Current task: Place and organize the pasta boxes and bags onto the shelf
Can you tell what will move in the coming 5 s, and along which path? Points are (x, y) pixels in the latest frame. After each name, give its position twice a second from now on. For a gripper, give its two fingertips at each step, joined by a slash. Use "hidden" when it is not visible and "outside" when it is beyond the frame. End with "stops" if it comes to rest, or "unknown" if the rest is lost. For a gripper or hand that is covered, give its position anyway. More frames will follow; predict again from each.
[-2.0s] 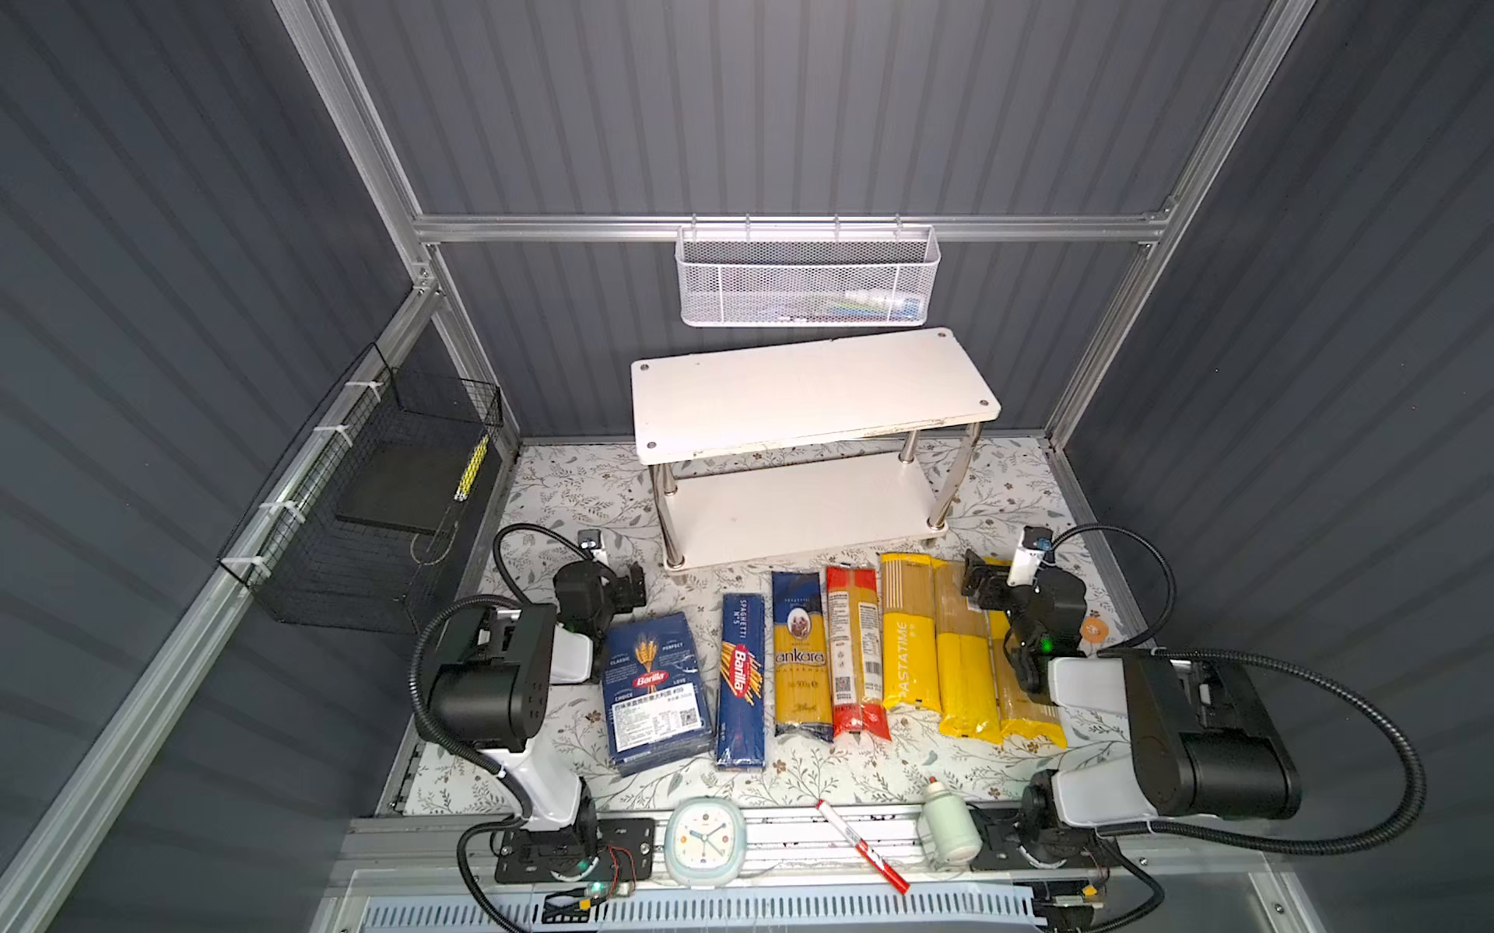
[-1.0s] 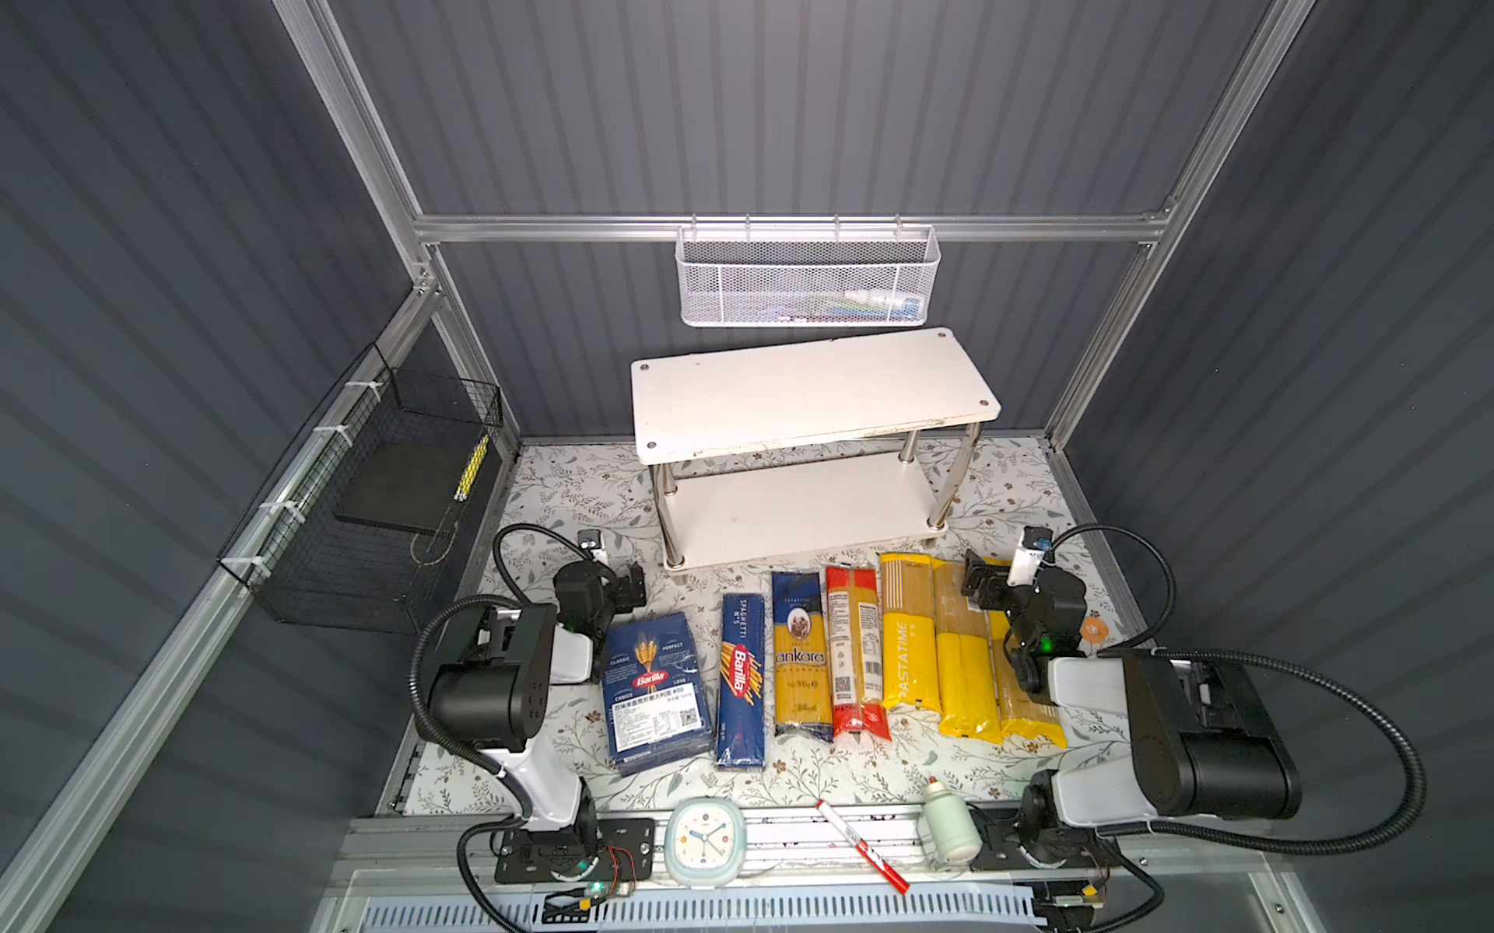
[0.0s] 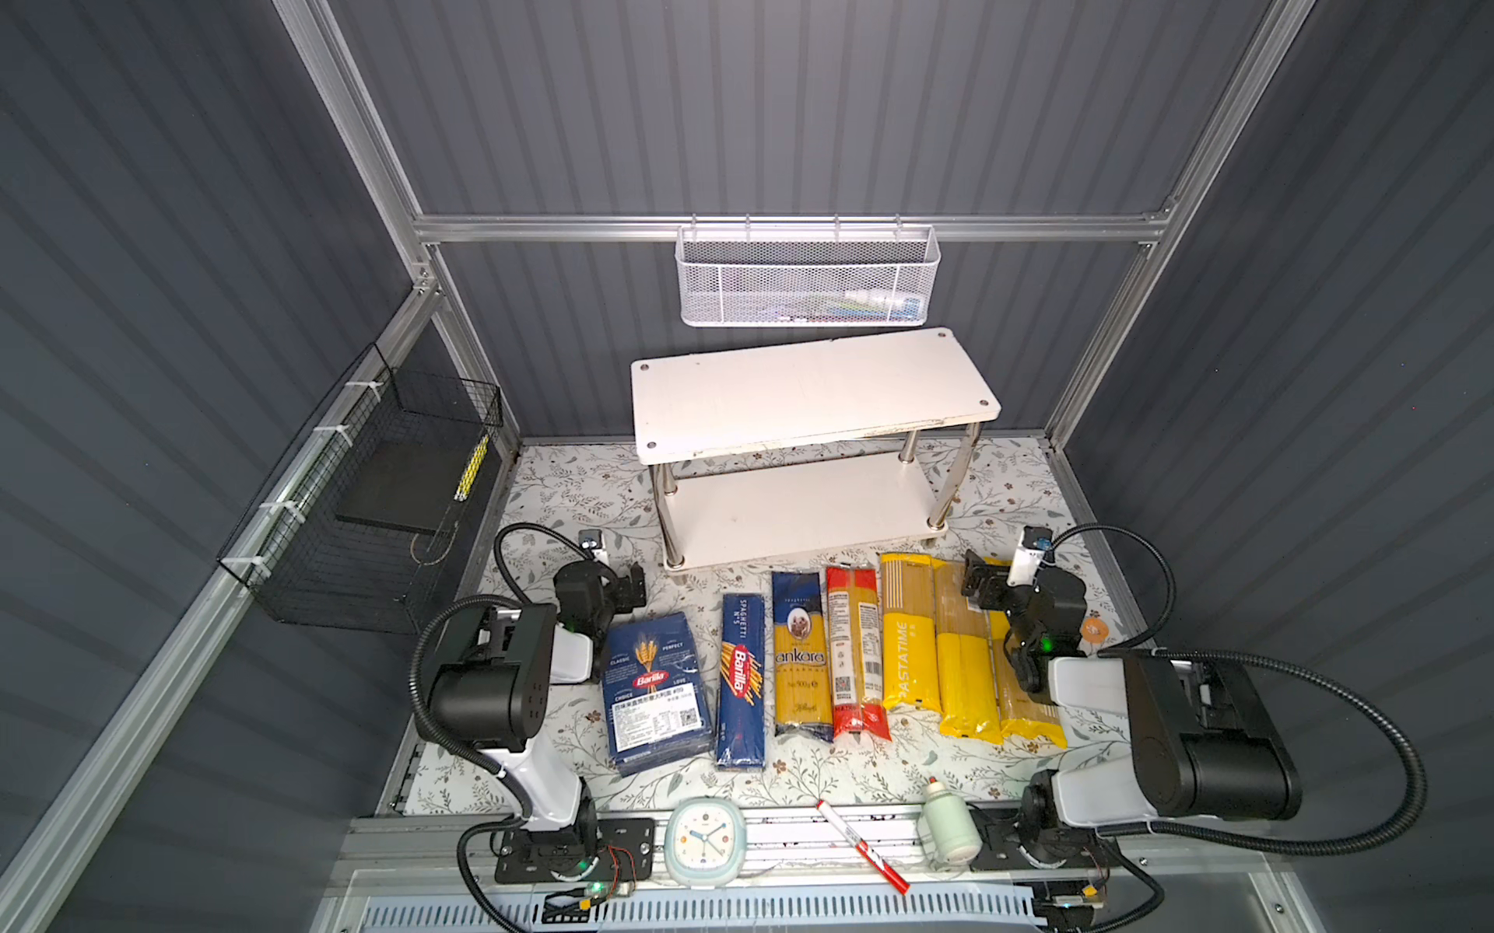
left gripper: (637, 567)/(644, 595) (641, 525)/(645, 561) (673, 545)/(668, 584) (691, 568)/(683, 606) (696, 583)/(686, 620) stops
right gripper: (964, 588)/(971, 555) (960, 570)/(965, 530) (912, 614)/(914, 574) (871, 641)/(873, 602) (845, 647)/(850, 608) (834, 644)/(839, 604) (828, 647)/(831, 606) stops

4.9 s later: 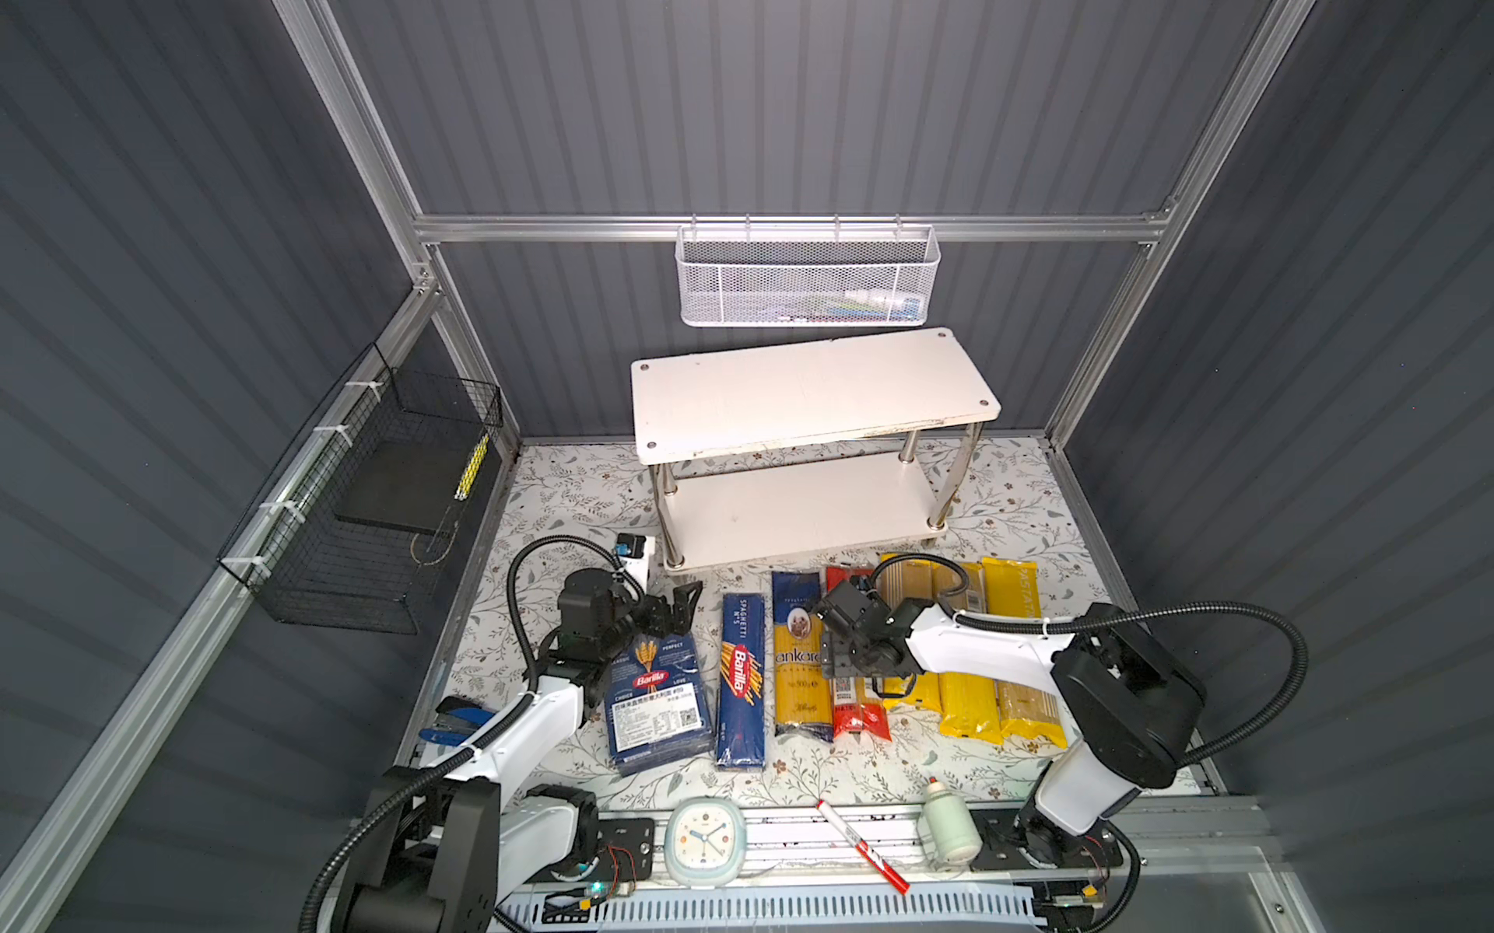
red spaghetti bag: (854, 653) (854, 653) (854, 653) (856, 653) (863, 655) (868, 655) (878, 630) (910, 613) (956, 612) (983, 589) (1005, 550)
right gripper: (824, 648)/(824, 609) (825, 649)/(822, 610) (826, 650)/(820, 611) (829, 653)/(824, 615) (841, 661)/(835, 622) (850, 669)/(845, 630) (861, 655)/(873, 625) (899, 644)/(913, 613) (944, 642)/(958, 612) (969, 620)/(983, 590) (991, 588)/(1003, 557)

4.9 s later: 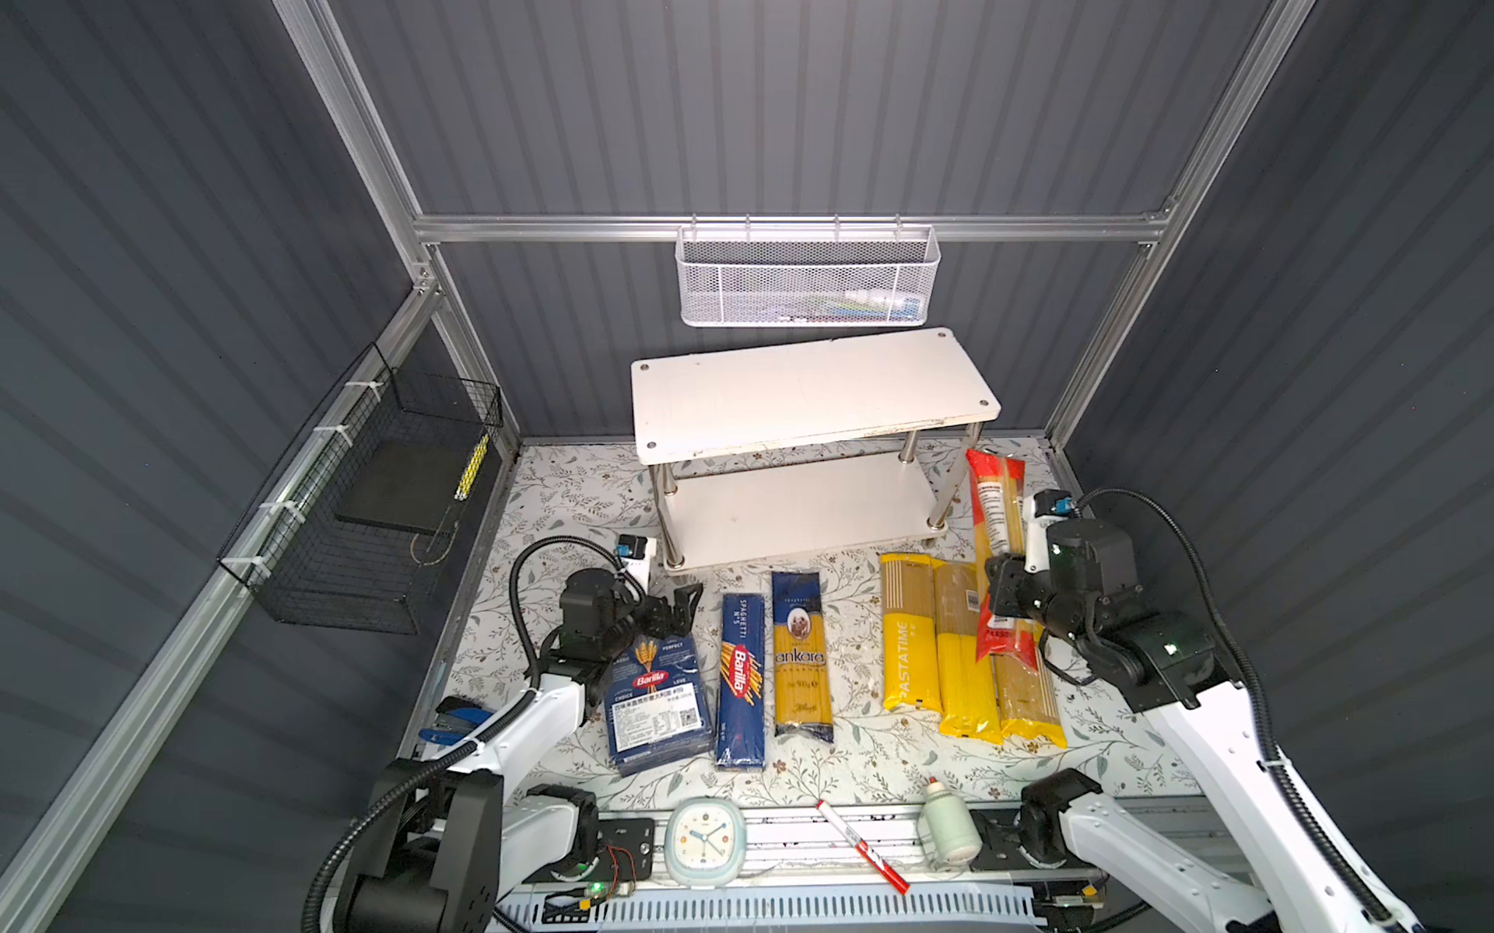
red spaghetti bag: (1004, 555) (1008, 529) (997, 463) (985, 396) (973, 358) (965, 352) (968, 348) (961, 363) (952, 383) stops
right gripper: (990, 592)/(1001, 562) (994, 569)/(1008, 536) (985, 502)/(1000, 469) (975, 436)/(991, 401) (966, 398)/(982, 363) (957, 386)/(973, 353) (959, 383)/(973, 348) (958, 379)/(970, 339) (957, 376)/(966, 329) (989, 433)/(983, 385) (984, 483)/(965, 442)

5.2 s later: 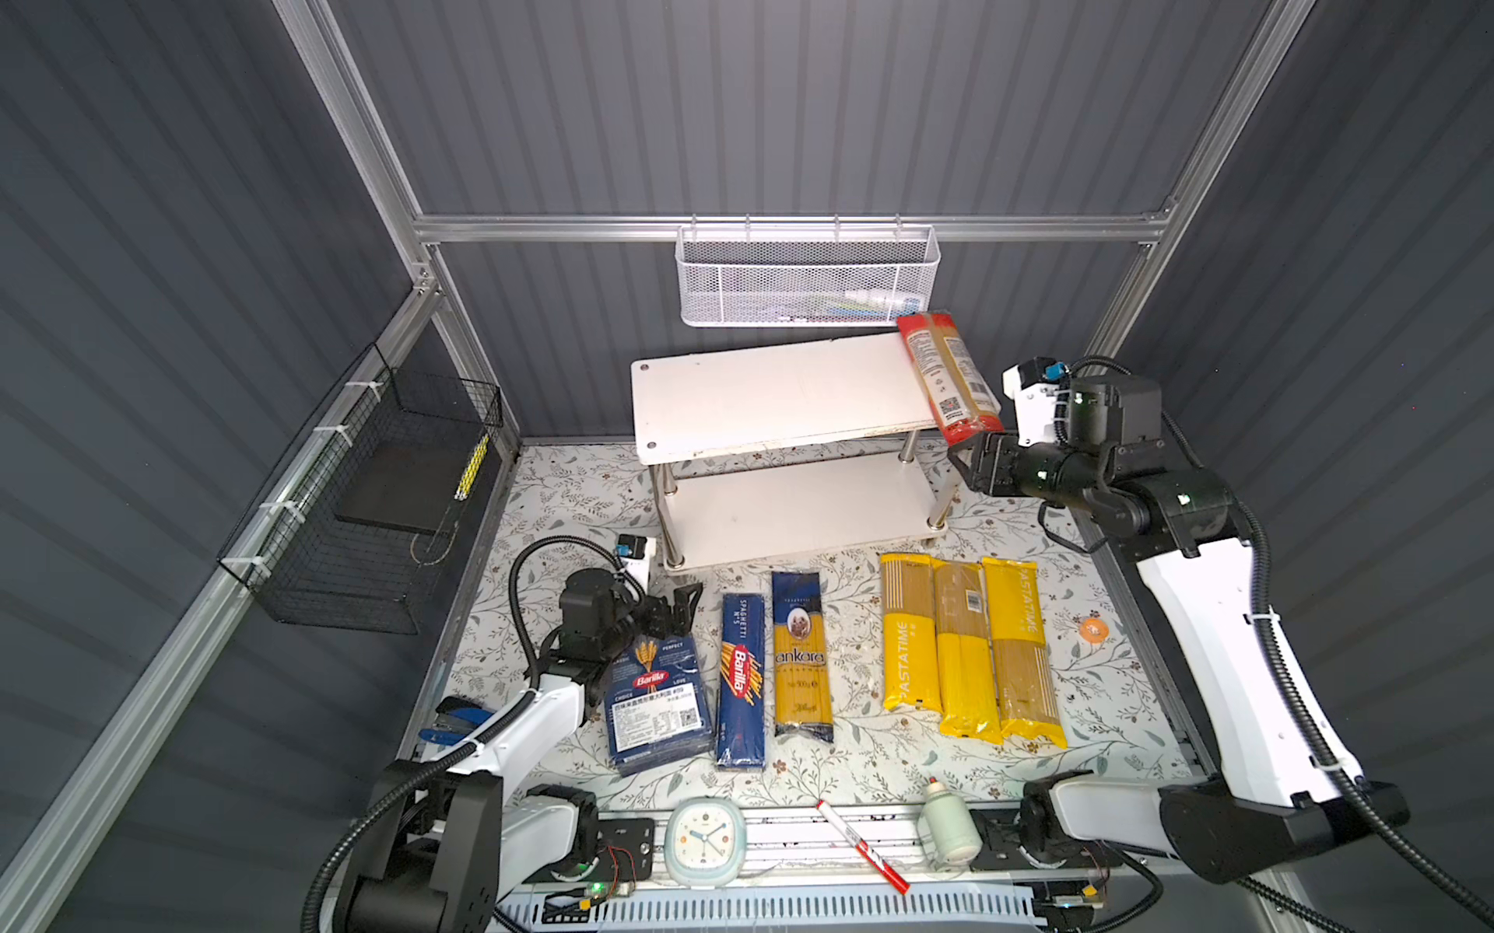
right gripper: (969, 487)/(950, 448) (959, 476)/(941, 441) (959, 473)/(941, 439) (979, 536)/(954, 491) (946, 604)/(914, 560) (924, 624)/(909, 583) (904, 637)/(903, 597) (899, 625)/(899, 586) (893, 613)/(896, 576) (887, 614)/(891, 577) (880, 634)/(882, 597)

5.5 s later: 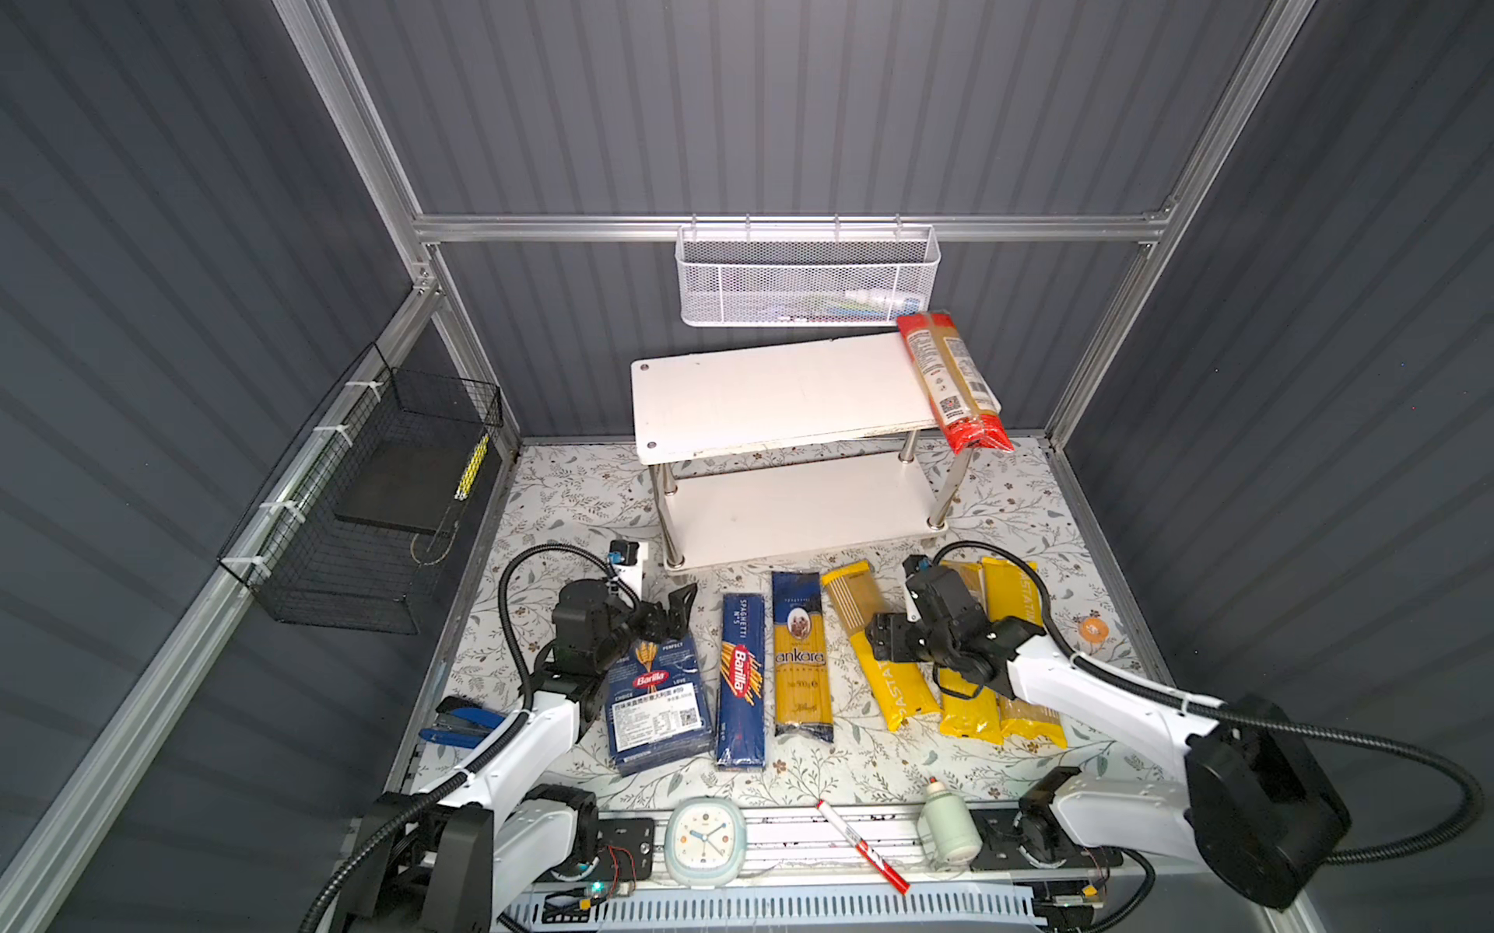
right gripper: (873, 655)/(873, 618) (896, 681)/(882, 646) (887, 693)/(873, 660) (873, 688)/(864, 653) (859, 693)/(852, 655) (857, 694)/(849, 656) (859, 693)/(851, 654) (855, 693)/(850, 653) (863, 691)/(862, 654) (868, 691)/(871, 656) (872, 692)/(876, 657)

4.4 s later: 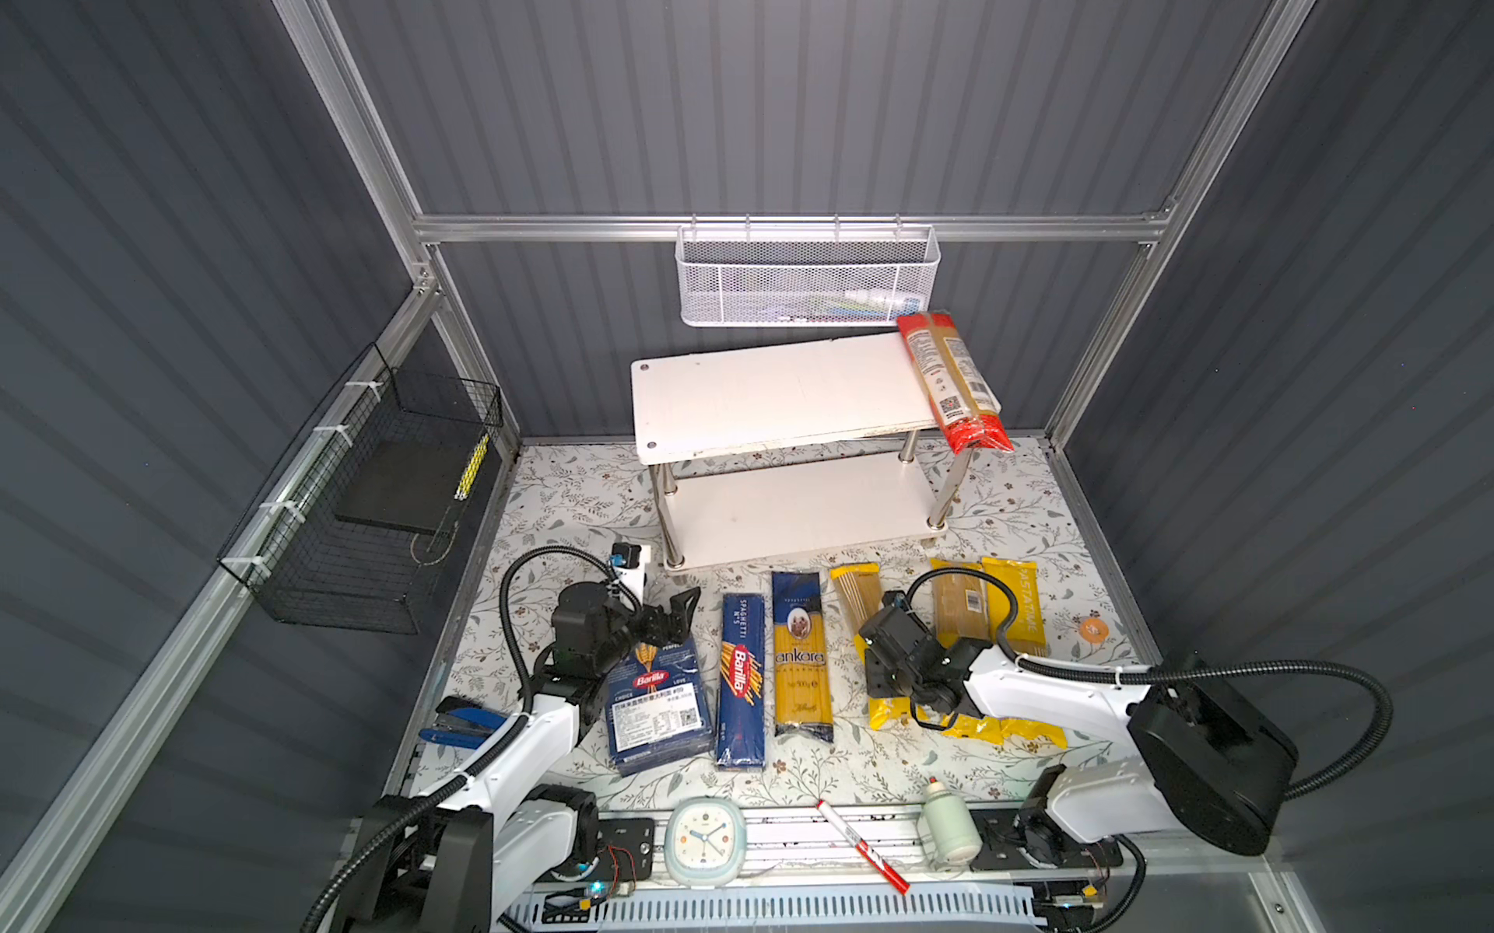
right gripper: (868, 690)/(871, 655) (868, 693)/(873, 658) (883, 691)/(884, 654) (883, 690)/(880, 652) (860, 684)/(855, 646) (853, 687)/(847, 647) (847, 679)/(843, 639) (845, 665)/(843, 627) (854, 662)/(857, 627) (868, 672)/(873, 634) (880, 662)/(882, 623)

